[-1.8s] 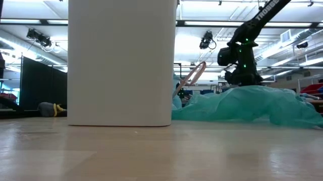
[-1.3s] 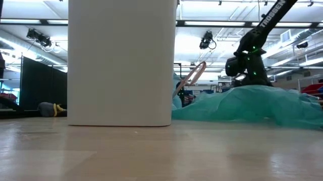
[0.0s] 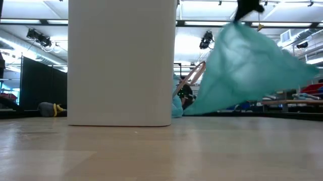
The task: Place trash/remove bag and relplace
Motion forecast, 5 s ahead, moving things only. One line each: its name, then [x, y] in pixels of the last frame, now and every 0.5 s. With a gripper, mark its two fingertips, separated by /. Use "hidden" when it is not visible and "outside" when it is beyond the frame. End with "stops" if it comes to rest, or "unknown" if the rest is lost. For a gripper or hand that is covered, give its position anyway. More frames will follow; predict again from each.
green plastic trash bag: [245, 72] [217, 8] hidden hidden [159, 3] [162, 2] [168, 2] [174, 1] [176, 2] [175, 1] [173, 2]
robot's right gripper: [234, 21]/[234, 21] outside outside outside outside outside outside outside outside outside outside

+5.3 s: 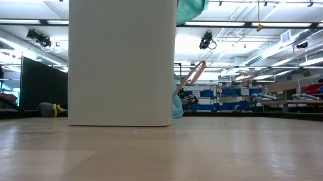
green plastic trash bag: [172, 3] [173, 2] [171, 1] [162, 1] [153, 1] [149, 1] [149, 1] [149, 1] [147, 1] [146, 1] hidden

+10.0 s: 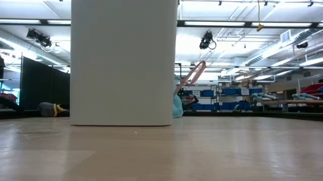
robot's left gripper: outside outside [112, 12]/[110, 8] outside outside [93, 9]/[92, 9] [92, 8]/[92, 8] [90, 9]/[90, 9] [87, 14]/[87, 14] stops
robot's right gripper: outside outside outside outside outside outside outside outside outside outside [165, 1]/[165, 1]

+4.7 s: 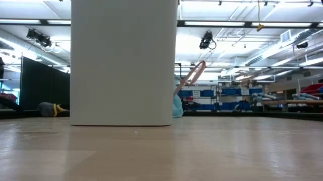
green plastic trash bag: hidden [139, 10] [139, 11] [140, 11] [141, 11] [142, 12] [147, 11] [152, 11] [156, 10] [158, 10] [152, 10]
white trash bin: [123, 59] [123, 59] [123, 59] [122, 59] [123, 59] [125, 60] [129, 58] [134, 58] [139, 57] [142, 57] [140, 58]
robot's left gripper: [87, 12]/[87, 12] [87, 14]/[87, 13] [79, 31]/[79, 31] [81, 22]/[81, 22] [77, 9]/[77, 8] [80, 11]/[80, 10] [89, 9]/[88, 9] [100, 4]/[99, 4] [109, 2]/[108, 2] [110, 5]/[110, 4] [102, 9]/[102, 8]
robot's right gripper: outside [165, 12]/[165, 12] [166, 16]/[166, 16] [173, 17]/[173, 17] [179, 18]/[178, 21] [180, 0]/[178, 5] outside outside outside outside outside

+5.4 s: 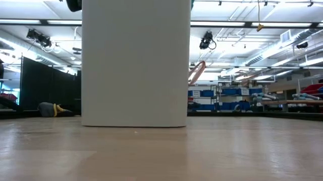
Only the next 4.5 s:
robot's left gripper: [92, 5]/[92, 4] outside outside outside outside outside outside outside outside outside

